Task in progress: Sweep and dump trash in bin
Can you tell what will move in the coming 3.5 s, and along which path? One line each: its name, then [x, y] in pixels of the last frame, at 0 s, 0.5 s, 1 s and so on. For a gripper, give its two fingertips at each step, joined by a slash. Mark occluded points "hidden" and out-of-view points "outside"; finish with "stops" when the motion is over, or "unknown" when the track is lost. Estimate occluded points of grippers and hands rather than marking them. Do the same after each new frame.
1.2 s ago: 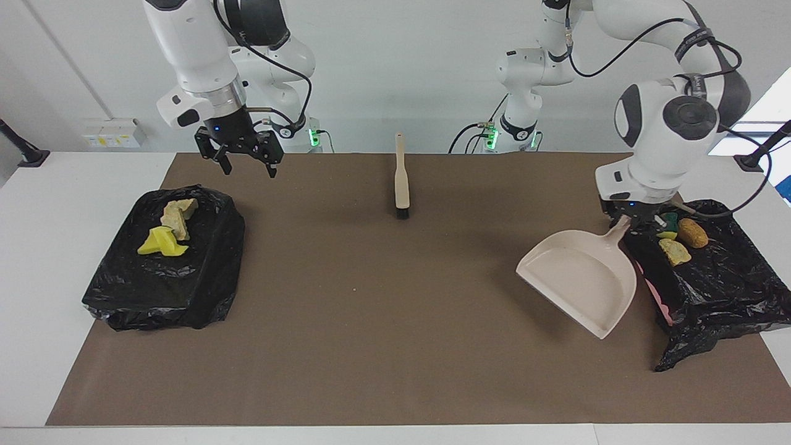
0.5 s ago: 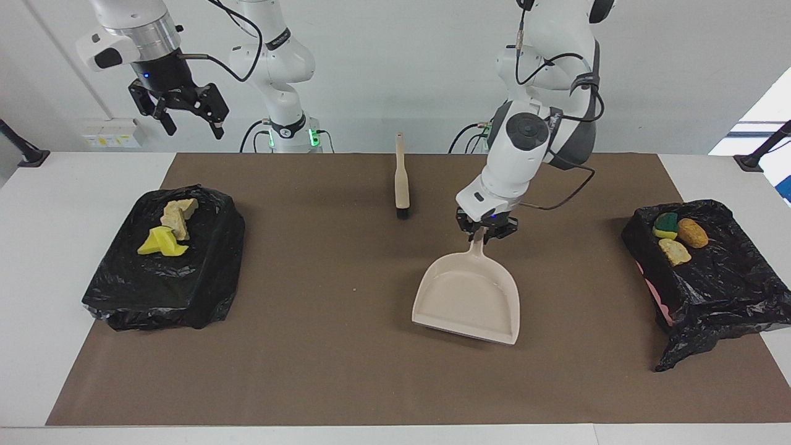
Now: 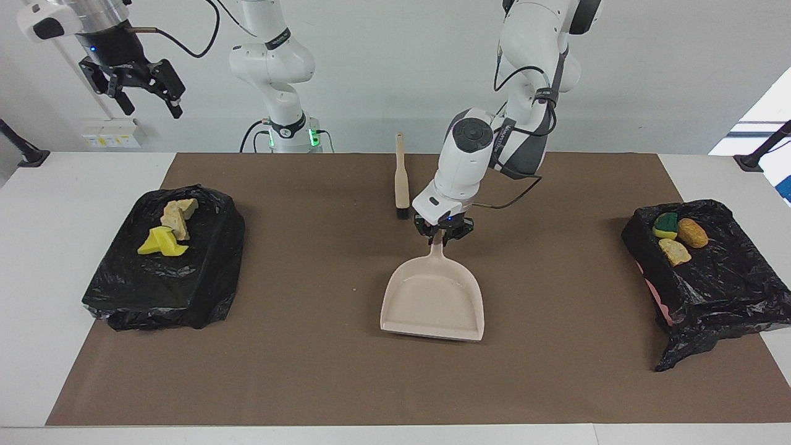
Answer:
beige dustpan: [433, 295] [421, 297] [413, 297] stops
robot's left gripper: [431, 243]/[442, 244] [412, 249]/[423, 250] [405, 249]/[429, 250] [459, 235]/[497, 234] [549, 194]/[592, 196] [598, 140]/[645, 145] [608, 136]/[657, 140] [608, 134]/[656, 139]
robot's right gripper: [133, 113]/[178, 116] [144, 124]/[187, 127] [144, 124]/[187, 127] [169, 126]/[214, 126] stops

